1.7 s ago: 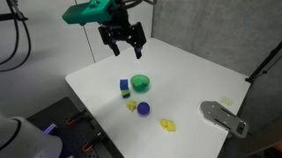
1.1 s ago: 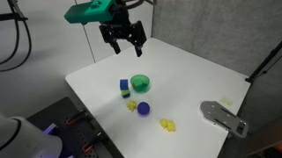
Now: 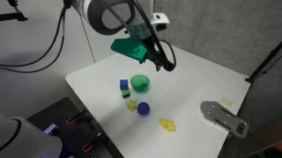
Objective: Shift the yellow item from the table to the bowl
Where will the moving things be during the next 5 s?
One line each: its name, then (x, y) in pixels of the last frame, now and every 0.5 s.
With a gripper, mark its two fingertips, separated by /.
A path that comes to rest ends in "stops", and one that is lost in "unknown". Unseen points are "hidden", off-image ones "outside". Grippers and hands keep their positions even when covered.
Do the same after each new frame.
gripper: (157, 70)/(142, 63) (159, 92)/(147, 82) (161, 103)/(154, 90) (161, 106)/(158, 91) (163, 109)/(160, 95) (165, 120)/(164, 106) (167, 126)/(166, 112) (167, 129)/(167, 116) (166, 128)/(165, 115) (166, 127)/(166, 115) (166, 125)/(166, 118)

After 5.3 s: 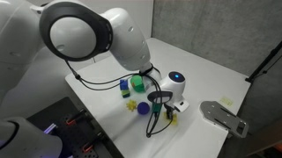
yellow toy figure: (171, 118) (171, 97) (162, 82) (152, 75) (145, 78) (143, 77) (141, 79) stops
gripper: (168, 118)/(168, 113) (168, 98)/(167, 93) (160, 83)/(158, 79) (150, 77)/(148, 73) (143, 78)/(141, 75) (142, 78)/(138, 74) (144, 79)/(138, 72) (149, 74)/(142, 66) (147, 73)/(141, 66) (144, 76)/(136, 69) (140, 74)/(130, 68)

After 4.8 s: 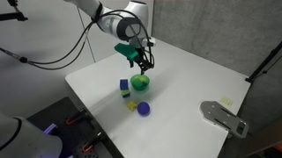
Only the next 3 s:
gripper: (142, 75)/(132, 68) (137, 74)/(126, 67) (130, 71)/(119, 64) (126, 65)/(115, 58) (119, 59)/(107, 52) (111, 54)/(100, 47) (109, 54)/(98, 47)

